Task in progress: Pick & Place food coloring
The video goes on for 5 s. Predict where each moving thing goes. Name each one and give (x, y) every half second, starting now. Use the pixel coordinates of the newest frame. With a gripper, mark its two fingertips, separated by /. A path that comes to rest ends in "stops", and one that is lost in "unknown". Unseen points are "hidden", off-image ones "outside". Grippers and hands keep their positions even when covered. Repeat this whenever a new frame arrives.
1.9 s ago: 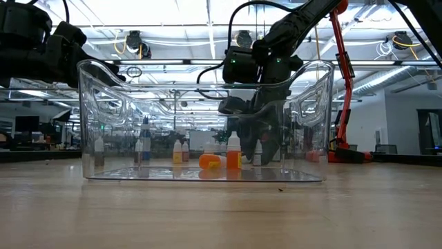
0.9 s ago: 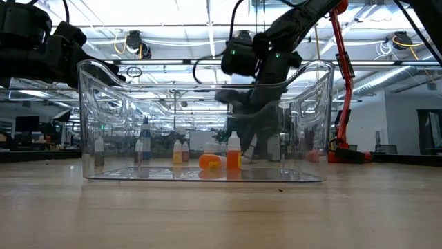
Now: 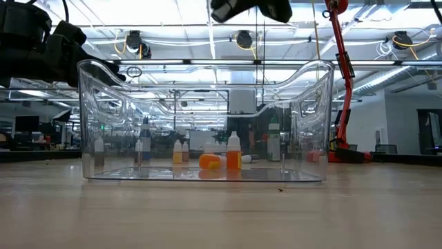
small purple dropper bottle: (222, 12) (256, 112) (269, 139) (269, 150) (263, 151) stops
robot's right gripper: (212, 13)/(217, 19) (247, 124)/(253, 126) (255, 146)/(260, 146) (256, 155)/(268, 155) (243, 139)/(258, 142) (230, 96)/(242, 101) (210, 58)/(215, 62) (251, 110)/(251, 108) (254, 147)/(250, 142) (249, 153)/(246, 149) (248, 165)/(245, 161)

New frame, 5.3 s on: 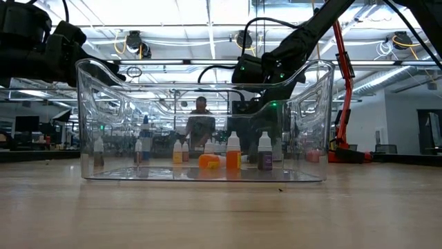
small dark dropper bottle: (251, 158) (251, 158) (246, 142) (229, 77) (210, 39) (215, 43) (212, 49) (208, 56) stops
robot's left gripper: (129, 79)/(122, 70) (129, 79)/(122, 70) (129, 79)/(122, 70) (128, 79)/(122, 70) (129, 66)/(122, 54) (130, 68)/(123, 50) (173, 51)/(166, 41) (216, 54)/(213, 50) (211, 60)/(206, 60) (213, 54)/(208, 55) (215, 51)/(211, 51)
robot's right gripper: (248, 165)/(249, 163) (250, 166)/(251, 164) (242, 157)/(243, 156) (224, 76)/(225, 76) (207, 38)/(207, 39) (211, 45)/(211, 47) (207, 54)/(207, 55) (204, 59)/(205, 60) stops

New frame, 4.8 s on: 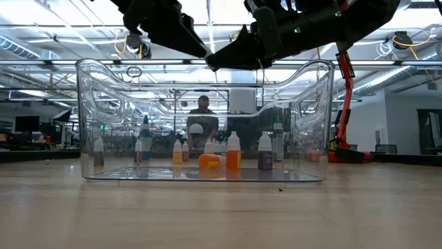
small dark dropper bottle: (209, 57) (210, 58) (211, 58) (162, 91) (158, 101) (163, 133) (159, 148) stops
robot's left gripper: (213, 55)/(208, 55) (216, 54)/(213, 54) (214, 61)/(213, 61) (166, 91)/(163, 91) (167, 98)/(163, 97) (173, 136)/(168, 136) (167, 151)/(162, 151) (171, 144)/(161, 143) (180, 60)/(165, 49) (148, 60)/(138, 51) (137, 66)/(131, 58)
robot's right gripper: (204, 61)/(205, 62) (204, 61)/(205, 62) (205, 62)/(206, 63) (223, 22)/(223, 27) (225, 26)/(225, 30) (225, 24)/(225, 28) (225, 26)/(225, 30) (225, 26)/(225, 30) (240, 30)/(239, 34) (275, 41)/(273, 45) (288, 41)/(286, 45)

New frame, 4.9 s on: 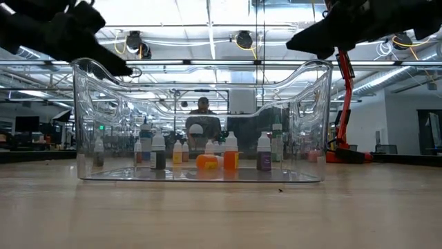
tall green bottle: (277, 140) (277, 140) (277, 140) (275, 140) (274, 140) (275, 140) (274, 139) (254, 110) (234, 60) (236, 67) (242, 102)
robot's left gripper: (136, 72)/(130, 65) (133, 81)/(130, 73) (133, 84)/(129, 78) stops
robot's right gripper: (288, 39)/(285, 43) (284, 74)/(290, 78) (270, 112)/(281, 116) (267, 126)/(277, 128) (269, 127)/(279, 130) (266, 134)/(276, 136) (268, 134)/(273, 135) (255, 107)/(260, 109) (235, 19)/(237, 27) (235, 61)/(240, 67) (237, 85)/(242, 90)

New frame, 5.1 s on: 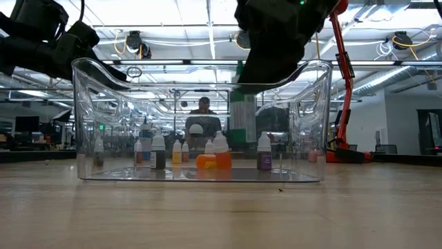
tall green bottle: (242, 109) (244, 128) (247, 131) stops
robot's right gripper: (237, 91)/(241, 96) (236, 115)/(241, 118) (233, 110)/(243, 117) (294, 2)/(309, 40) outside outside outside outside outside outside outside

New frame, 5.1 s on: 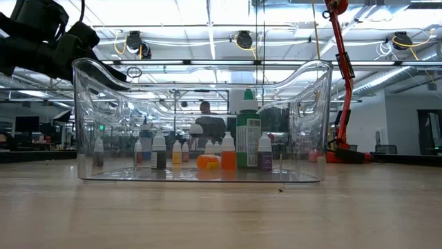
small purple dropper bottle: (264, 152) (264, 152) (264, 152) (265, 152) (270, 152) (274, 152) stops
small dark dropper bottle: (158, 151) (158, 151) (158, 151) (159, 151) (163, 151) (167, 151) stops
tall green bottle: (249, 131) (249, 131) (249, 131) (249, 131) (253, 131) (256, 131) stops
large black bottle: hidden hidden (383, 3) hidden hidden (305, 116) (310, 124) stops
clear plastic bin: (202, 122) (202, 122) (202, 122) (203, 122) (210, 122) (216, 122) stops
small orange dropper bottle: (229, 151) (229, 151) (229, 151) (229, 151) (233, 151) (237, 151) stops
small orange dropper bottle: (211, 162) (211, 162) (211, 162) (212, 162) (216, 162) (221, 162) stops
robot's left gripper: (133, 84)/(129, 78) (133, 84)/(129, 78) (133, 84)/(129, 78) (133, 84)/(129, 78) (133, 84)/(129, 78) (133, 84)/(129, 78) (133, 84)/(129, 78) (133, 84)/(129, 78) (133, 84)/(129, 78) (135, 75)/(132, 68) (137, 65)/(133, 56)
robot's right gripper: outside outside outside outside (279, 73)/(286, 80) (308, 110)/(313, 112) (304, 110)/(313, 113) (293, 79)/(303, 88) outside/(300, 1) (326, 41)/(329, 44) (307, 75)/(306, 82)

